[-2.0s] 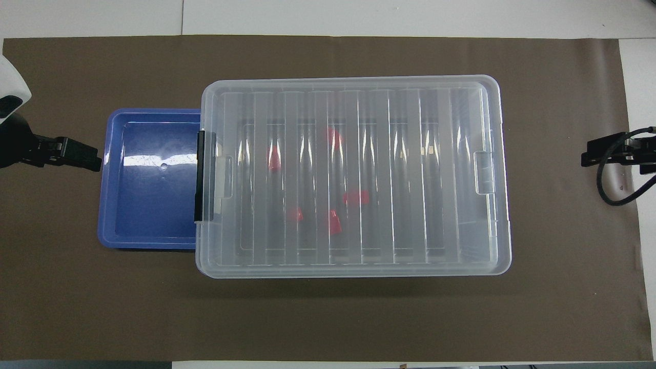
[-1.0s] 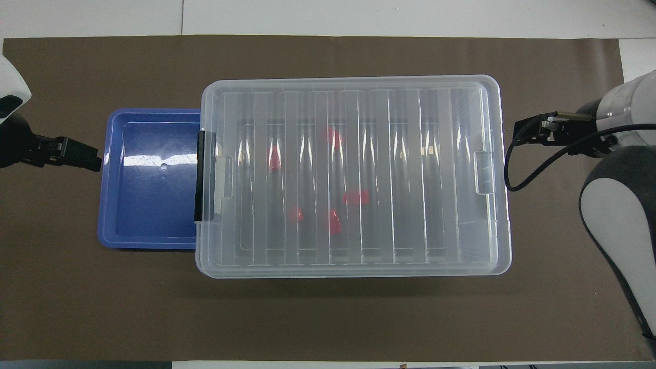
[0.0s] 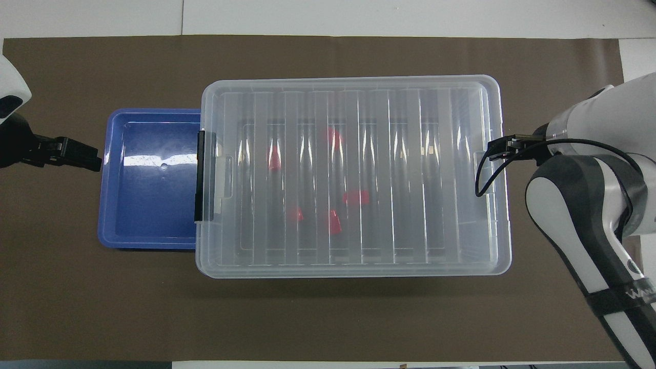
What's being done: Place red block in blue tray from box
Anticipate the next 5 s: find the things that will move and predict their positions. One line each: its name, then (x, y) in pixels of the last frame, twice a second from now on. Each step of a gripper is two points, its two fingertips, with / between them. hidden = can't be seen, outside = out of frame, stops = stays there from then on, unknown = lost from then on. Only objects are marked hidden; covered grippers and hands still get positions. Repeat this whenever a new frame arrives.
clear ribbed plastic lid: (353, 176) (373, 176) (402, 177) (433, 178) (454, 178) (466, 178) (472, 178) stops
robot's left gripper: (92, 163)/(39, 159) (92, 163)/(39, 159) (92, 163)/(39, 159) (92, 163)/(39, 159) (96, 160)/(43, 156) (179, 155)/(129, 152) (270, 162)/(230, 165) (286, 159)/(250, 162) (290, 159)/(256, 161) (283, 159)/(267, 160) (275, 150)/(262, 152)
robot's right gripper: (537, 159)/(494, 154) (552, 155)/(509, 154) (583, 153)/(540, 155) (611, 154)/(568, 159) (635, 157)/(592, 163) (651, 158)/(607, 165) outside/(613, 166) outside/(618, 162) (654, 151)/(602, 156) (624, 162)/(568, 165) (616, 165)/(560, 164)

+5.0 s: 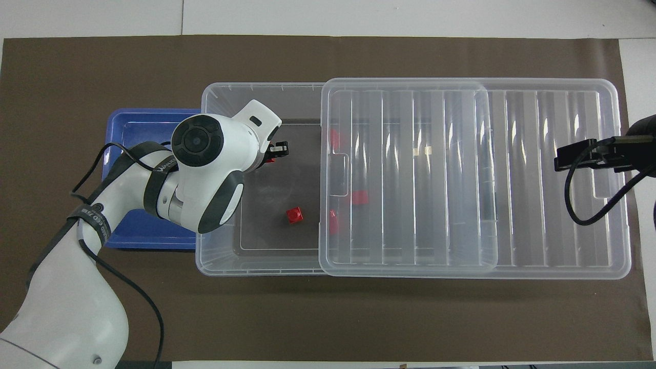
clear ribbed plastic lid: (473, 178) (473, 178) (473, 178) (473, 178) (467, 178) (453, 176) (432, 175) (407, 175) (377, 176) (361, 176) (354, 176)
small red block: (270, 152) (207, 150) (159, 152) (152, 159) stops
robot's left gripper: (273, 149)/(260, 151) (224, 156)/(207, 158) (163, 154)/(147, 154) (153, 162)/(139, 161) (159, 162)/(146, 162) (167, 162)/(131, 161) (157, 154)/(116, 152) (137, 142)/(89, 137) (97, 156)/(41, 152) (93, 163)/(37, 160) (89, 162)/(33, 160)
robot's right gripper: (615, 165)/(560, 163) (617, 166)/(562, 164) (644, 157)/(627, 158) (652, 161)/(652, 161) (634, 163)/(634, 163) (612, 162)/(612, 162) (582, 157)/(581, 157) (557, 158)/(557, 158) (526, 158)/(525, 158) (511, 159)/(511, 159) (508, 159)/(507, 159)

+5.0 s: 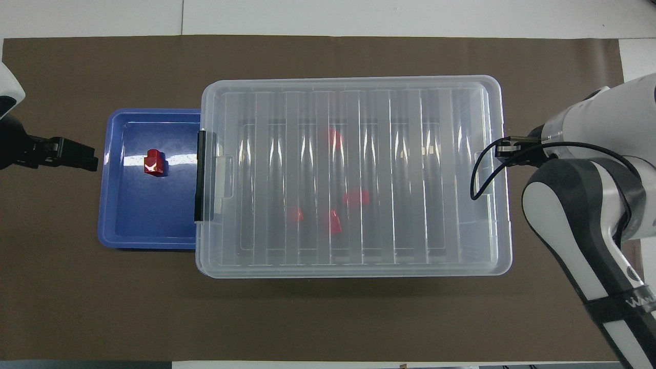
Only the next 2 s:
robot's right gripper: (507, 159)/(507, 159) (515, 153)/(515, 152) (600, 150)/(562, 145) (639, 154)/(584, 144) (636, 150)/(581, 141)

